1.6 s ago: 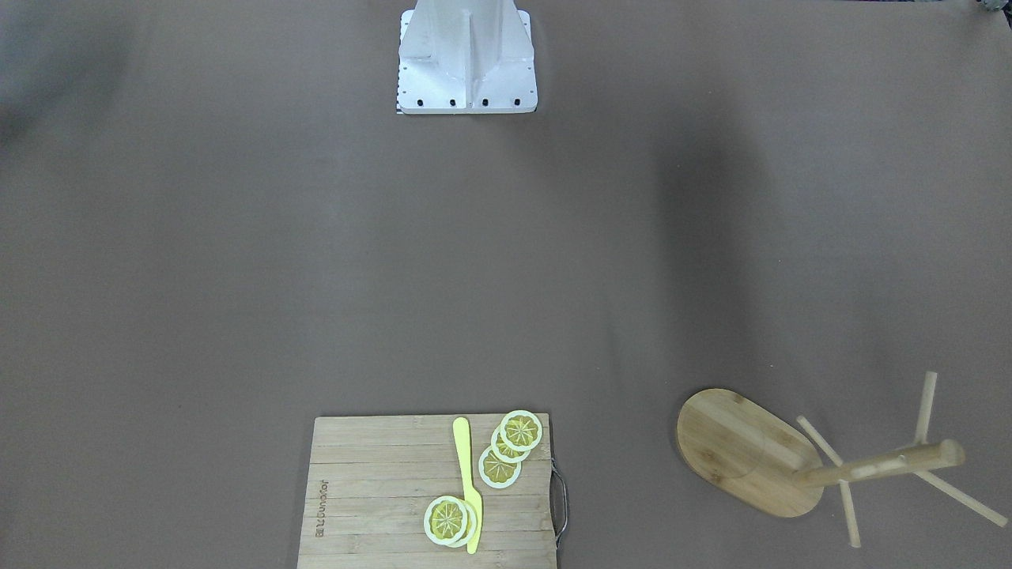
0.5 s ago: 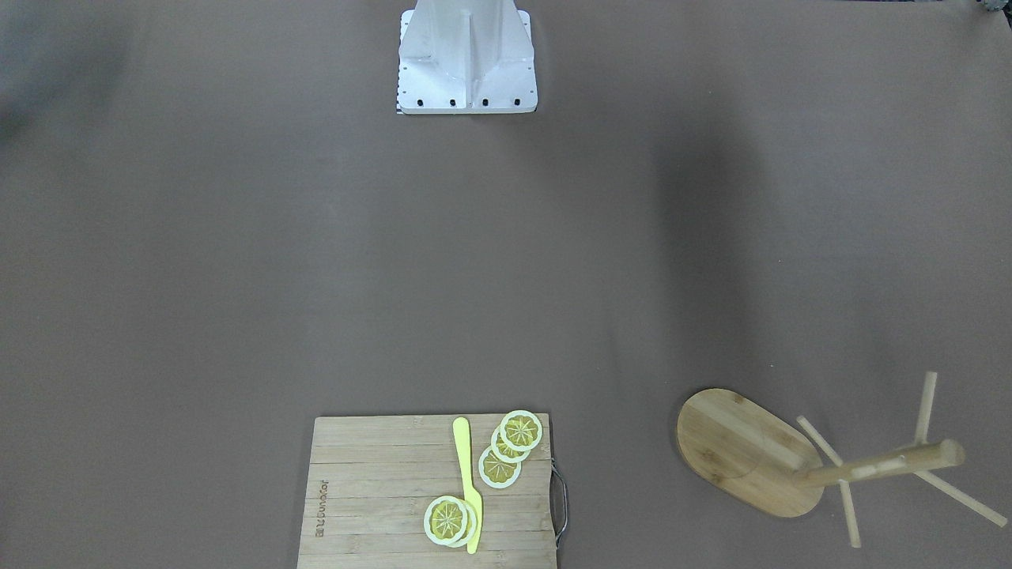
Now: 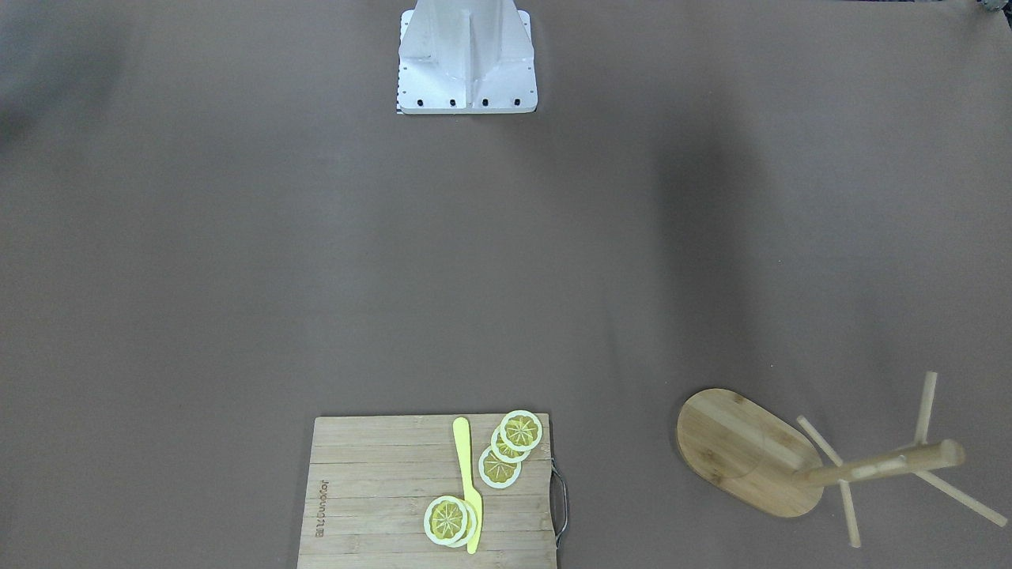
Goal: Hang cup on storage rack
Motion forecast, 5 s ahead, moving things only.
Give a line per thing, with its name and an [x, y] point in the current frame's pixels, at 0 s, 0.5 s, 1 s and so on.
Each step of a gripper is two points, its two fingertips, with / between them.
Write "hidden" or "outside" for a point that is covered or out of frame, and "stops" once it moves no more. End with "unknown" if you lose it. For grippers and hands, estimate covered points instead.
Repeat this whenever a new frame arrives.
blue mug: hidden hidden hidden [24, 258] [170, 249] [312, 243] [387, 260] [461, 277] [532, 292] [537, 292] [542, 291]
robot's right gripper: outside outside outside outside [108, 240]/[107, 239] [277, 222]/[275, 221] [377, 241]/[375, 241] [456, 283]/[454, 283] [503, 274]/[501, 273] [514, 268]/[513, 267] [517, 269]/[515, 268]

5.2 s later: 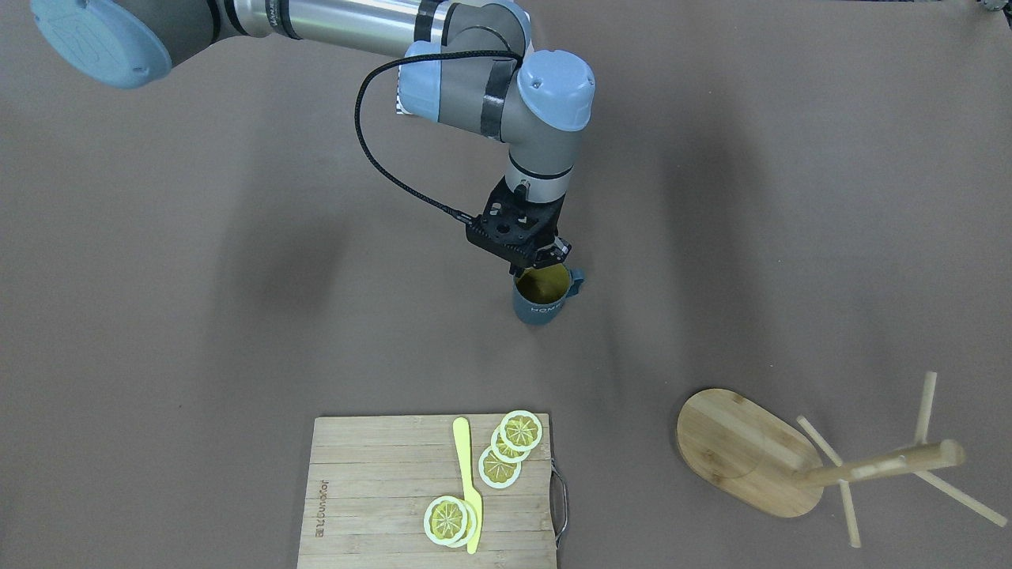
robot's left gripper: outside outside outside outside/[991, 189] [949, 237]/[890, 212] [848, 253]/[788, 228] [745, 254]/[688, 231] [679, 245]/[624, 227] [622, 257]/[568, 243] [632, 271]/[577, 259] [629, 278]/[579, 269]
robot's right gripper: [518, 271]/[516, 270] [528, 278]/[503, 265] [526, 287]/[472, 259] [402, 311]/[340, 288] [280, 339]/[210, 325] [152, 330]/[73, 325] [16, 290]/outside outside outside stops

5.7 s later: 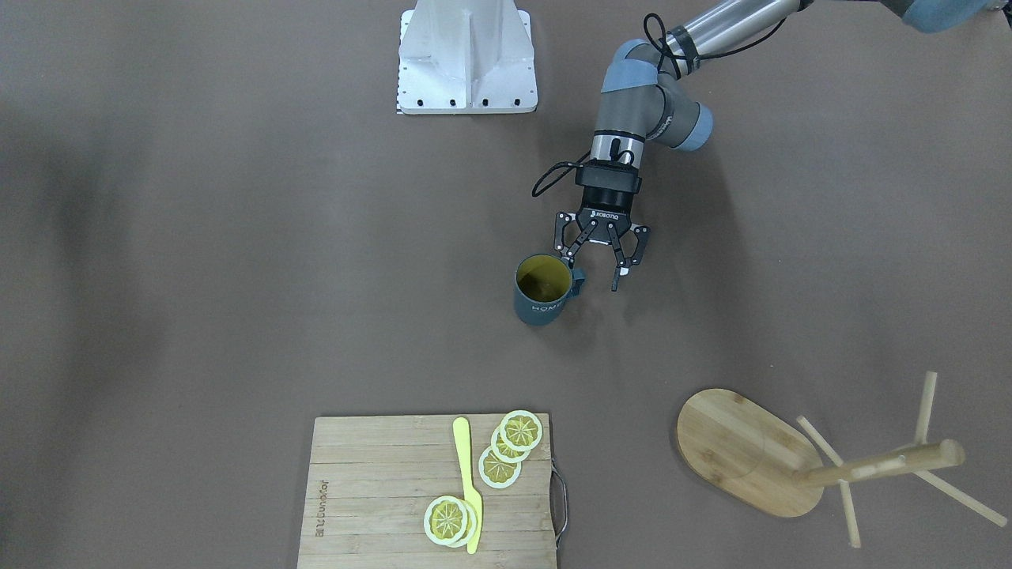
blue mug: [544, 289] [546, 284] [549, 279] [547, 274] [535, 271] [523, 267] [536, 276] [573, 296] [610, 317] [686, 376] [751, 427]
robot's left gripper: [613, 290]/[569, 281] [605, 296]/[575, 290] [597, 294]/[572, 288] [583, 292]/[579, 291] [573, 292]/[570, 291] [557, 291]/[555, 290] [535, 280]/[533, 279] [536, 276]/[534, 276] [573, 292]/[573, 292] [639, 356]/[640, 357] [698, 406]/[701, 408]

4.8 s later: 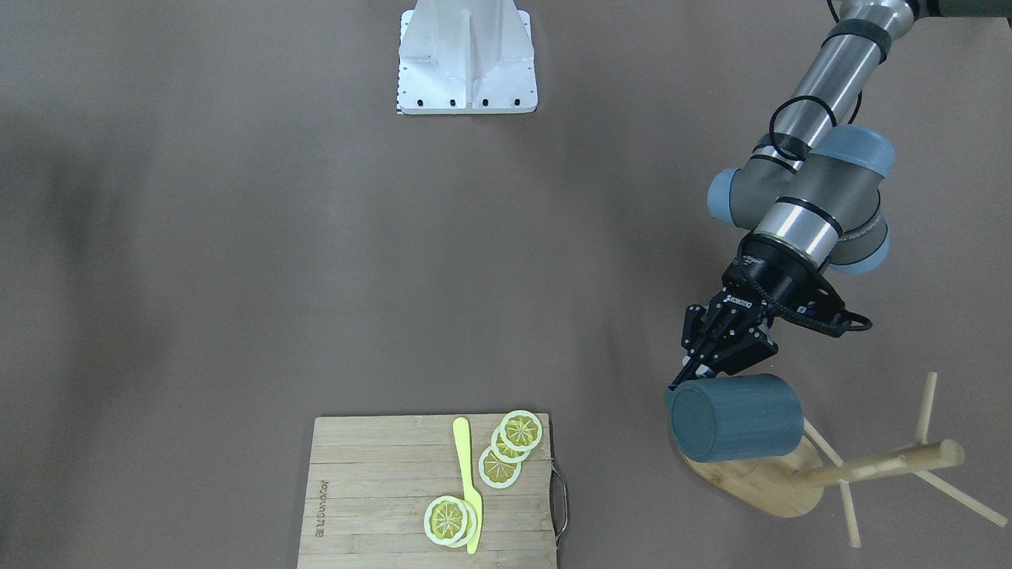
blue mug: [735, 417] [772, 439] [801, 460] [816, 475] [828, 476] [840, 477] [843, 473] [846, 469] [849, 465] [851, 475] [852, 484]
robot's left gripper: [678, 391]/[680, 392] [716, 419]/[719, 421] [733, 434]/[737, 435] [748, 455]/[752, 456] [765, 461]/[769, 463] [770, 454]/[773, 455] [779, 444]/[783, 446] [782, 440]/[785, 442] [781, 440]/[785, 442] [759, 420]/[817, 448] [759, 401]/[825, 429]

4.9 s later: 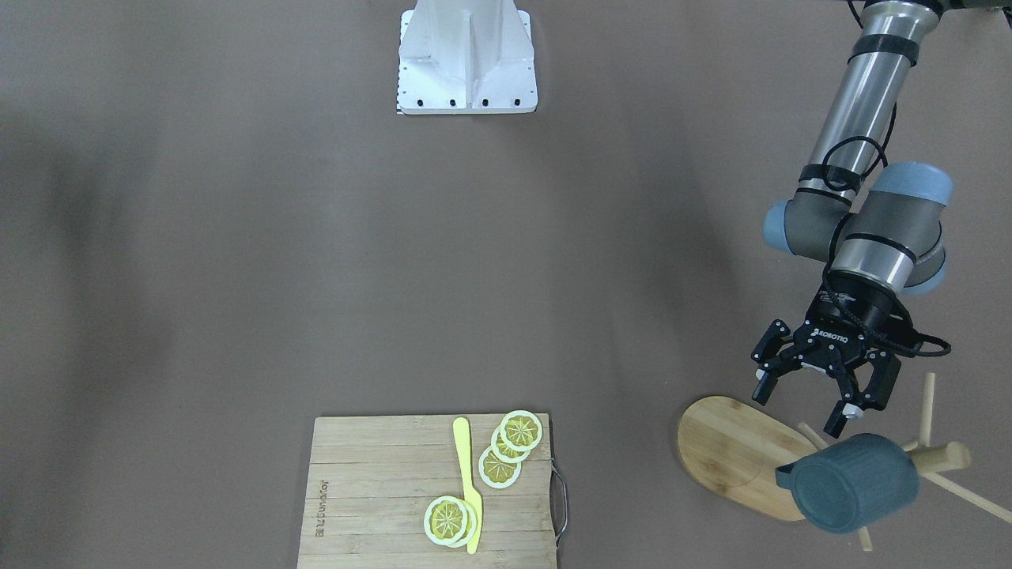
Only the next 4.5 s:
robot's left gripper: [758, 405]/[824, 434] [757, 359]/[823, 381] [739, 283]/[780, 288] [759, 238]/[768, 219] [851, 240]/[840, 215] [919, 259]/[888, 231] outside/[964, 260] outside outside outside

